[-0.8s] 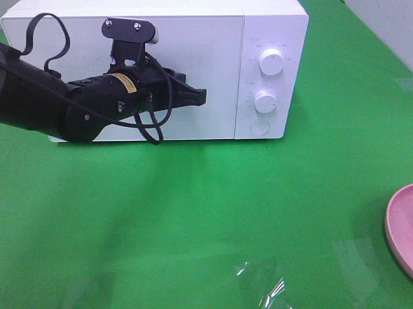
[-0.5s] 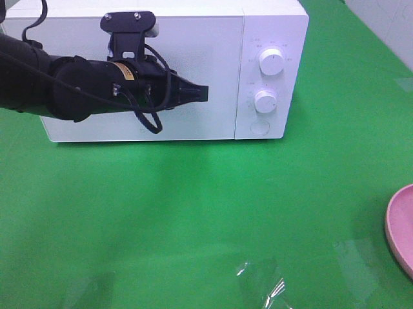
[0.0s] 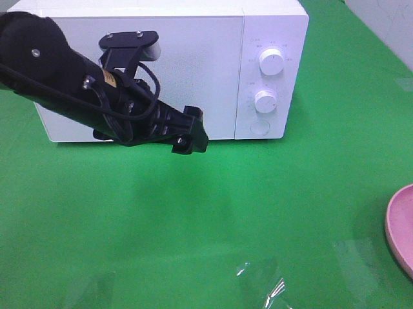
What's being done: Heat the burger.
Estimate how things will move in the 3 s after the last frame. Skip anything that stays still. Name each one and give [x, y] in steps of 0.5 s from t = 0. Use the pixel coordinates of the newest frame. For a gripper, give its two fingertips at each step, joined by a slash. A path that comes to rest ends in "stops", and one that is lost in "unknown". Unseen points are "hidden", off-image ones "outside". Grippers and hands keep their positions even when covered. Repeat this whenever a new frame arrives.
black robot gripper: [191, 151]/[206, 146] [66, 175]/[137, 189] outside outside outside outside outside

